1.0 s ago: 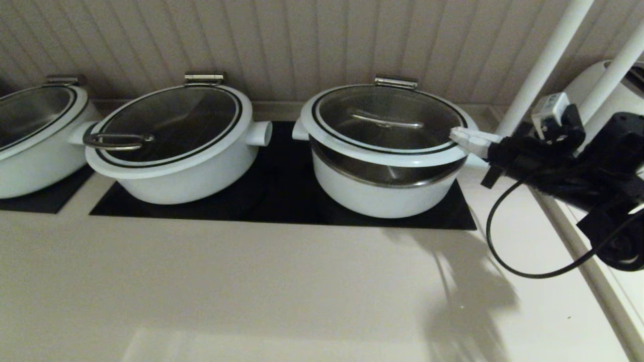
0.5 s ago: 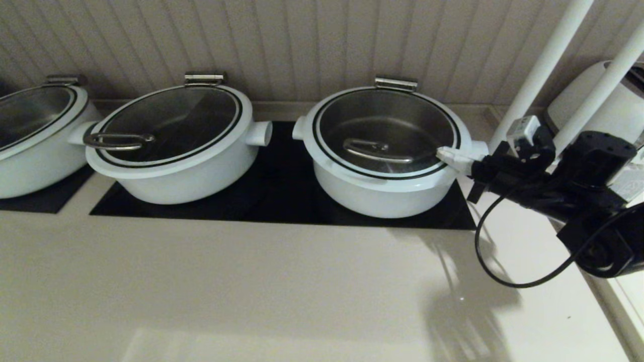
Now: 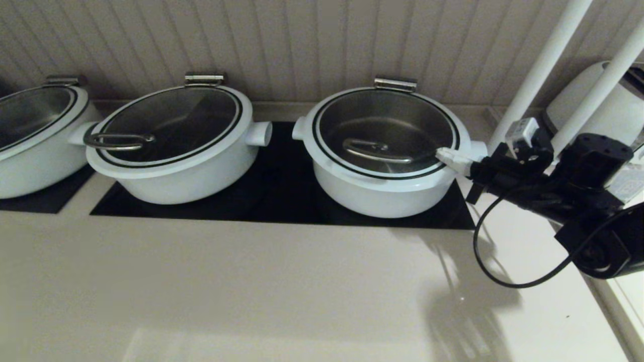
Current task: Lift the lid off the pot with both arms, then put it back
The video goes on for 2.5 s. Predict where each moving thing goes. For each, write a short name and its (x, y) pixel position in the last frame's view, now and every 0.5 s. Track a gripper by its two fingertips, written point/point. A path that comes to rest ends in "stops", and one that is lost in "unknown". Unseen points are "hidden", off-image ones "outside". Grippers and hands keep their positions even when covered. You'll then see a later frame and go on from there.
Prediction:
robot's right gripper: (431, 158)/(432, 157) (446, 141)/(447, 139) (505, 117)/(507, 115) (587, 123)/(589, 122) outside outside

